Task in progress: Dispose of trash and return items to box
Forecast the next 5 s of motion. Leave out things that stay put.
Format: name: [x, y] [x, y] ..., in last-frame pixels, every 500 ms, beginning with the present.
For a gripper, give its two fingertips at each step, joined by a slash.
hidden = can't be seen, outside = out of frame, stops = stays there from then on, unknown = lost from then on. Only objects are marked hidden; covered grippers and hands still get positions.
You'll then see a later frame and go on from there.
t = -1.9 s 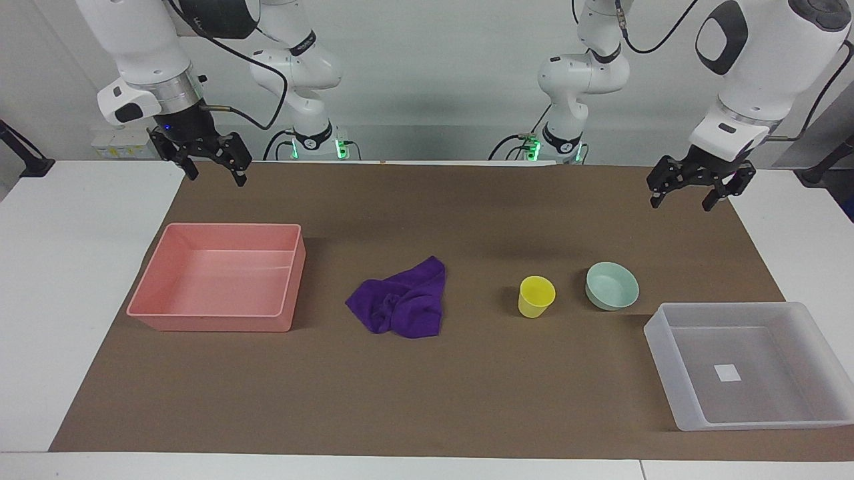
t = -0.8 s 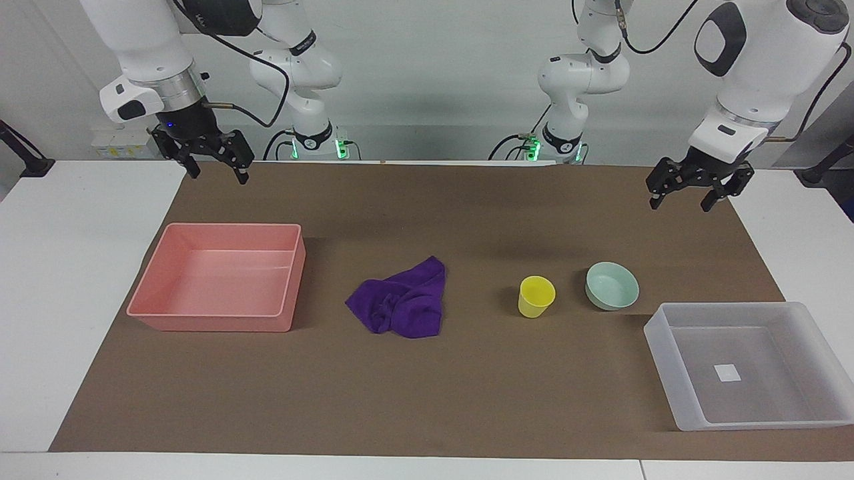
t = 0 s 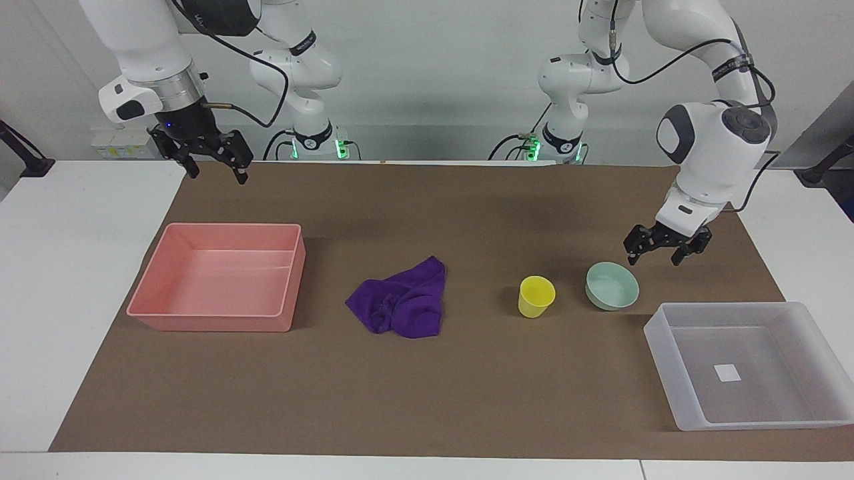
purple cloth: [399, 300] [399, 300] [399, 300] [399, 300] [399, 300] [399, 300] [399, 300] [399, 300] [399, 300] [395, 296] [374, 289]
pale green bowl: [612, 285] [612, 285] [612, 285] [612, 278] [627, 270] [673, 288] [725, 339] [743, 372] [740, 379] [732, 381] [730, 381]
left gripper: [195, 177]/[243, 183] [193, 177]/[242, 183] [193, 178]/[242, 183] [203, 186]/[252, 191] [230, 211]/[280, 213] [289, 252]/[337, 252] [351, 288]/[396, 284] [375, 301]/[420, 295] [381, 306]/[423, 300] [393, 290]/[406, 288] [371, 271]/[379, 270]
right gripper: [631, 263]/[675, 264] [619, 279]/[657, 281] [614, 288]/[644, 290] [628, 278]/[634, 279] [645, 271]/[650, 272] [693, 288]/[698, 290] [744, 336]/[749, 337] [760, 367]/[766, 368] [756, 373]/[762, 374] [744, 376]/[767, 375] [692, 337]/[736, 337]

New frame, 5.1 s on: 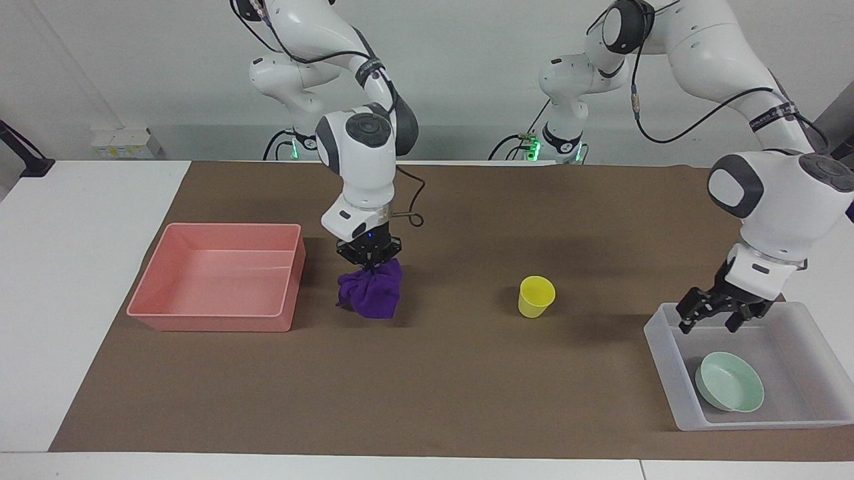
purple cloth: [371, 288] [351, 272] [323, 272] [260, 275] [236, 280] stops
yellow cup: [536, 296] [536, 296] [536, 296] [536, 296] [540, 299] [583, 307] [667, 318] [732, 336] [751, 359] [746, 366] [730, 369]
left gripper: [367, 268]/[375, 267] [347, 248]/[353, 248] [319, 247]/[325, 247] [257, 252]/[264, 251] [222, 257]/[239, 255] [212, 245]/[246, 246] [203, 210]/[249, 218] [198, 179]/[247, 188] [200, 167]/[249, 175] stops
right gripper: [685, 331]/[731, 331] [617, 312]/[664, 316] [597, 309]/[636, 313] [559, 302]/[582, 307] [547, 300]/[557, 304] [594, 308]/[600, 309] [679, 317]/[685, 318] [744, 334]/[751, 336] [762, 359]/[769, 360] [755, 366]/[763, 367] [735, 364]/[748, 365]

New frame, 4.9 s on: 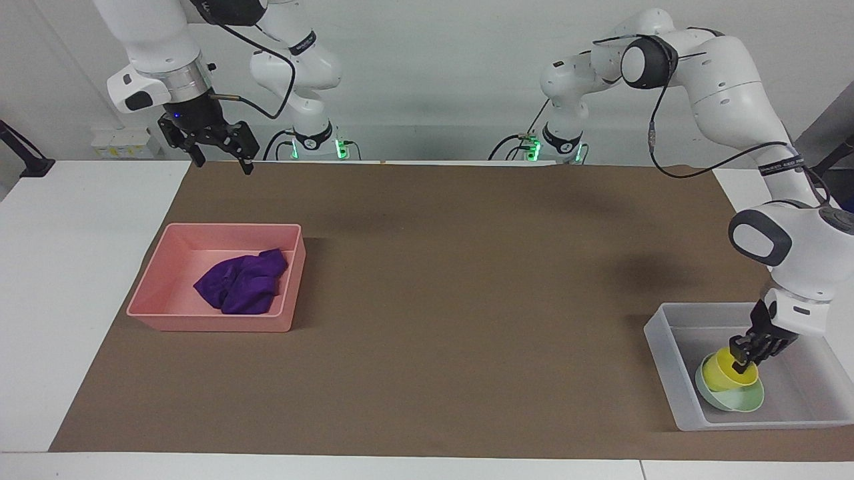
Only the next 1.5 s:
right gripper: [737, 368]/[745, 369] [730, 347]/[765, 344] [688, 284]/[737, 283] [652, 221]/[704, 223]

